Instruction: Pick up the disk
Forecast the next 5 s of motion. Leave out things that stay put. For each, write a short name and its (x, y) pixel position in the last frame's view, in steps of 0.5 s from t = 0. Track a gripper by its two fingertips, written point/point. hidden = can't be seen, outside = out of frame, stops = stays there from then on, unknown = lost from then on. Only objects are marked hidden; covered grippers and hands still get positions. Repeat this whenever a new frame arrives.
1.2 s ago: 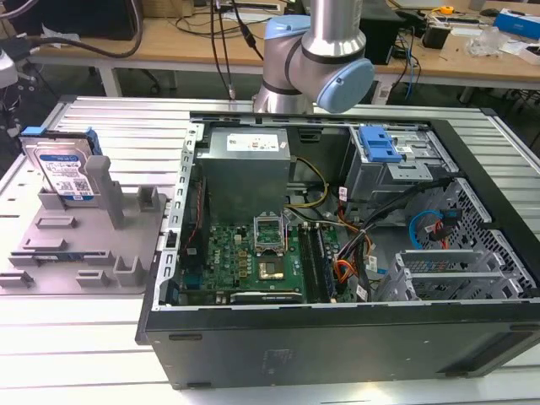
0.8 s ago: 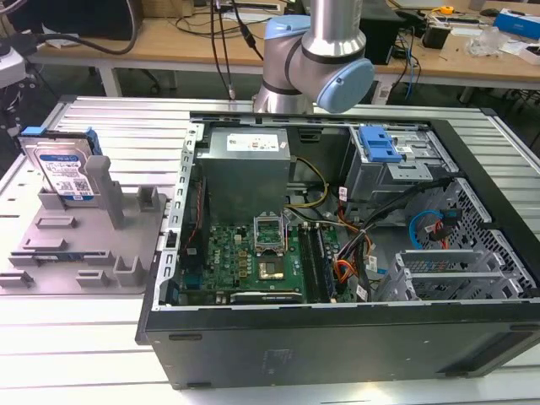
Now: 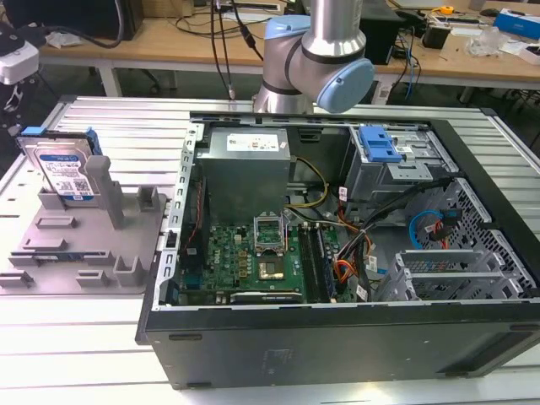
black robot gripper: (6, 165)/(24, 149) (6, 164)/(24, 147) (7, 163)/(25, 145) (7, 162)/(26, 143) (7, 161)/(26, 141) (6, 160)/(25, 140) (5, 159)/(24, 139) (3, 158)/(23, 138) (6, 146)/(26, 127) (13, 135)/(33, 116) (21, 127)/(40, 109)

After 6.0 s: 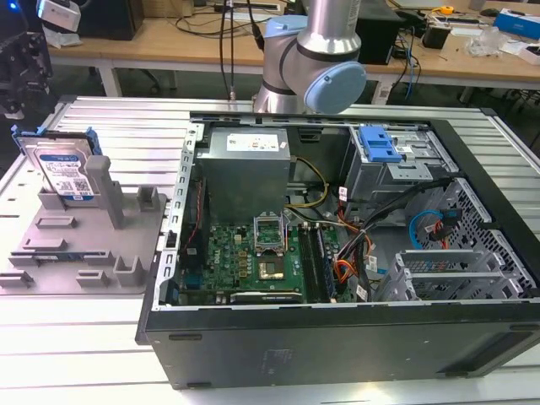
black robot gripper: (25, 128)/(44, 111) (21, 129)/(39, 111) (18, 130)/(36, 112) (19, 131)/(36, 113) (19, 132)/(37, 114) (21, 135)/(39, 116) (23, 138)/(40, 119) (25, 143)/(42, 122) (27, 145)/(43, 125) (28, 147)/(45, 127) (30, 149)/(46, 129)

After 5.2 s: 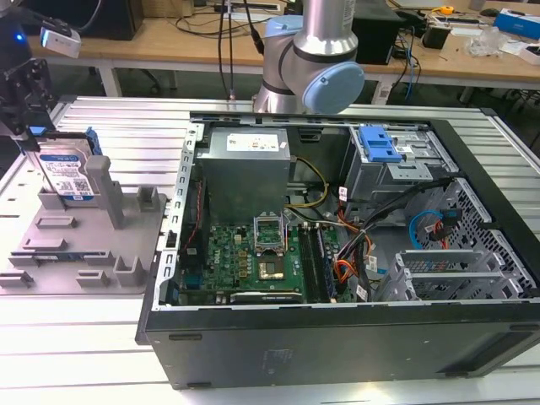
black robot gripper: (30, 150)/(46, 130) (31, 152)/(47, 131) (32, 153)/(48, 133) (33, 154)/(49, 134) (35, 155)/(48, 136) (37, 155)/(47, 138) stops

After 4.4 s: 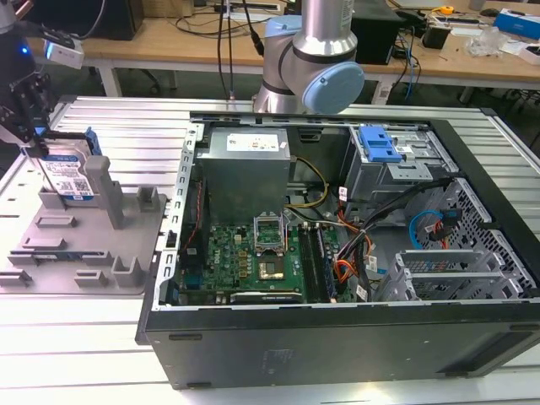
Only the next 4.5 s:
hard disk in blue caddy: (67, 168) (67, 168) (66, 166) (64, 164) (56, 146) (49, 129) (41, 111) (32, 92) (23, 73) (15, 58)
black robot gripper: (39, 156)/(46, 142) (39, 156)/(46, 142) (38, 155)/(45, 140) (36, 152)/(43, 138) (26, 132)/(33, 117) (15, 111)/(22, 97) (5, 91)/(12, 77) (1, 68)/(4, 53) (0, 53)/(0, 39) outside

